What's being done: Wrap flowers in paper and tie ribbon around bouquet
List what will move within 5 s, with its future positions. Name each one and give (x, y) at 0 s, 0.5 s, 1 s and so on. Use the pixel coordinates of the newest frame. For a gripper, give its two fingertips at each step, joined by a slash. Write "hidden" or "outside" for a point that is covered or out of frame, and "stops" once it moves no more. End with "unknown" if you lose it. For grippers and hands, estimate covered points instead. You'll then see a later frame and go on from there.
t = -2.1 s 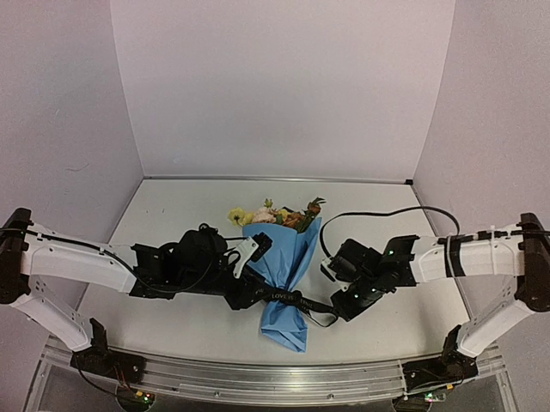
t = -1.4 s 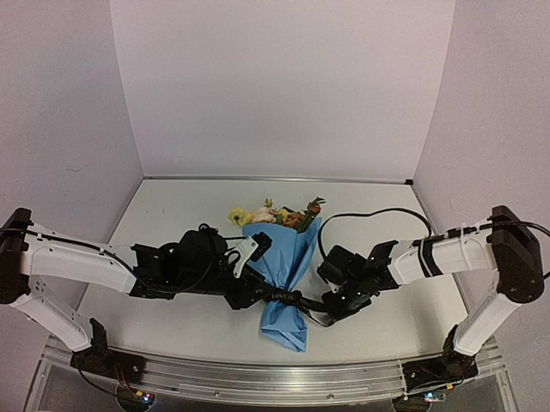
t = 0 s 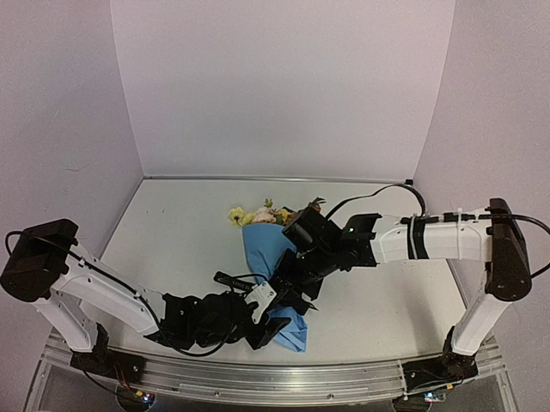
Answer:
black printed ribbon: (288, 299) (286, 298) (282, 297) (281, 295) (281, 295) (283, 294) (283, 294) (285, 294) (298, 297) (307, 302) (307, 306)
robot's left gripper: (276, 304)/(289, 320) (276, 292)/(293, 307) (266, 286)/(287, 301) (260, 278)/(285, 292) (268, 285)/(269, 286) (274, 285)/(274, 285) (277, 284)/(277, 284) (279, 286)/(279, 286) (283, 292)/(283, 292) (311, 299)/(313, 301) (294, 276)/(314, 297)
robot's right gripper: (274, 290)/(274, 290) (281, 288)/(281, 288) (266, 278)/(266, 279) (261, 277)/(261, 277) (258, 275)/(265, 281) (305, 286)/(327, 295) (305, 291)/(320, 302) (317, 300)/(317, 300) (361, 293)/(362, 293) (379, 286)/(387, 286) (366, 281)/(390, 281)

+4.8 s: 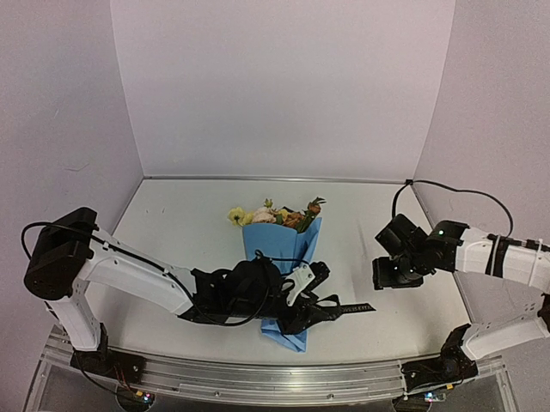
black printed ribbon: (308, 306) (306, 306) (295, 303) stops
robot's left gripper: (316, 298)/(327, 316) (250, 256)/(272, 263) (227, 278)/(244, 292) (246, 273)/(254, 297) (256, 281)/(260, 302) (257, 289)/(258, 294) (254, 287)/(254, 287) (253, 280)/(253, 283) (252, 283)/(252, 283) (248, 281)/(248, 281) (265, 273)/(266, 277)
robot's right gripper: (374, 279)/(397, 278) (351, 296)/(371, 291) (321, 329)/(332, 316) (314, 333)/(324, 319) (316, 336)/(326, 323) (318, 334)/(324, 325) (322, 329)/(322, 328) (330, 327)/(330, 327) (336, 327)/(336, 326) (340, 330)/(340, 330) (329, 322)/(329, 322)

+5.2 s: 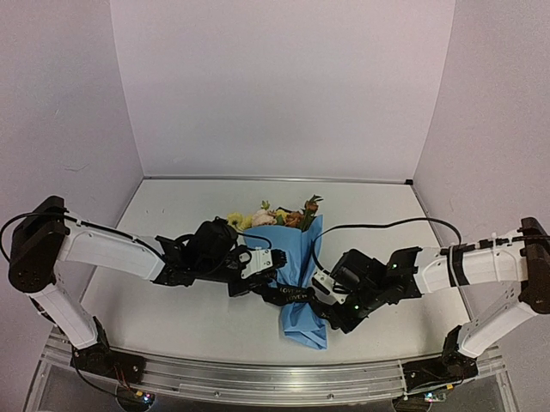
flower bouquet in blue paper: (288, 266) (288, 266) (288, 266) (288, 266) (286, 266) (283, 267) (280, 267) (280, 267) (281, 266) (279, 259) (278, 261)
black printed ribbon: (295, 300) (290, 298) (290, 298) (290, 298) (288, 298) (286, 297) (284, 296) (279, 294) (269, 289) (260, 277) (258, 277)
robot's left gripper: (269, 271)/(270, 281) (237, 256)/(254, 270) (222, 283)/(236, 279) (243, 287)/(253, 280) (253, 291)/(264, 286) (255, 292)/(255, 292) (234, 274)/(234, 274) (215, 266)/(215, 266) (198, 261)/(198, 261) (189, 256)/(190, 256) (189, 186)/(189, 186)
robot's right gripper: (333, 321)/(333, 321) (334, 322)/(334, 322) (334, 322)/(334, 322) (333, 322)/(333, 322) (330, 324)/(330, 324) (303, 328)/(303, 328) (321, 316)/(321, 316) (340, 322)/(340, 322) (347, 321)/(347, 321) (343, 313)/(343, 313) (348, 278)/(348, 278)

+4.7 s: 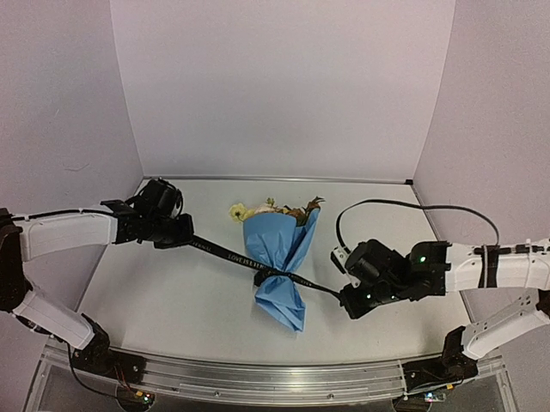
flower bouquet in blue paper: (278, 255) (278, 266) (277, 276) (272, 276) (272, 276) (271, 276) (270, 276) (274, 274) (278, 274) (282, 274) (284, 274)
black printed ribbon: (258, 269) (259, 285) (259, 300) (258, 300) (257, 300) (254, 300) (252, 297) (263, 302) (274, 306) (284, 308) (287, 307)
robot's left gripper: (189, 234)/(190, 234) (192, 227)/(192, 227) (193, 266)/(193, 266) (190, 251)/(191, 251) (194, 249)/(195, 249) (197, 250)/(198, 250) (201, 248)/(202, 248) (197, 244)/(210, 244) (244, 258)/(255, 267) (280, 299)/(283, 314) (290, 300)/(291, 311)
robot's right gripper: (344, 300)/(345, 300) (348, 306)/(348, 306) (344, 335)/(358, 326) (339, 321)/(352, 309) (307, 328)/(317, 310) (280, 325)/(288, 304) (280, 311)/(280, 311) (299, 305)/(299, 305) (310, 302)/(310, 301) stops

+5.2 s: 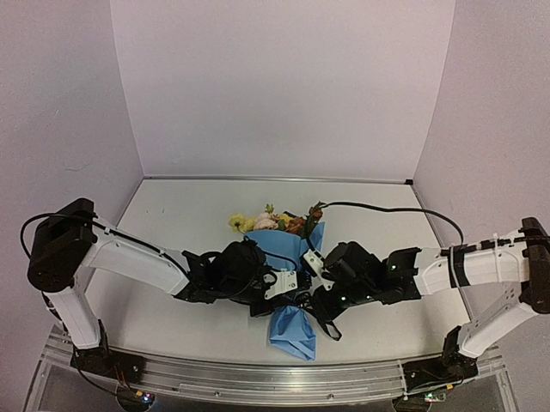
black printed ribbon: (289, 306) (290, 306) (292, 306) (295, 306) (298, 306) (299, 307) (299, 307) (302, 308) (306, 307) (310, 305) (314, 303)
robot's left gripper: (292, 294)/(293, 303) (300, 299)/(301, 306) (300, 301)/(301, 305) (301, 302)/(301, 303) (303, 302)/(303, 302) (304, 301)/(304, 302) (300, 303)/(300, 306) (297, 303)/(297, 310) (296, 303)/(296, 311) (292, 305)/(293, 312) (290, 304)/(291, 312)
robot's right gripper: (312, 302)/(312, 302) (313, 301)/(313, 301) (325, 300)/(325, 300) (334, 298)/(334, 298) (339, 296)/(339, 296) (344, 295)/(344, 295) (351, 297)/(351, 297) (365, 294)/(365, 294) (378, 290)/(379, 290) (397, 289)/(397, 289) (407, 292)/(408, 292)

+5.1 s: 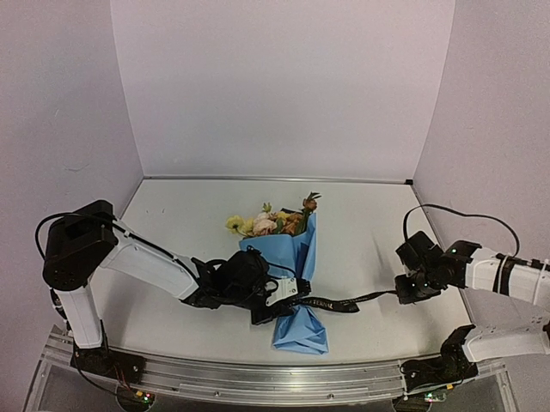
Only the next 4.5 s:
flower bouquet in blue paper: (284, 272) (277, 257) (277, 257) (277, 257) (277, 257) (273, 259) (268, 260) (264, 261) stops
black printed ribbon: (315, 303) (306, 292) (297, 291) (294, 291) (290, 291) (286, 291) (281, 292) (277, 292) stops
robot's left gripper: (289, 302)/(291, 313) (266, 259)/(280, 274) (222, 271)/(238, 268) (238, 282)/(249, 278) (242, 280)/(243, 280) (230, 253)/(230, 253) (210, 261)/(210, 261) (202, 272)/(203, 272) (199, 271)/(199, 271) (196, 274)/(196, 274)
robot's right gripper: (403, 292)/(408, 291) (374, 300)/(393, 292) (356, 306)/(373, 297) (353, 305)/(370, 295) (337, 311)/(348, 298) (340, 301)/(340, 301) (342, 301)/(342, 300) (337, 306)/(337, 306) (337, 306)/(337, 306) (332, 310)/(332, 310)

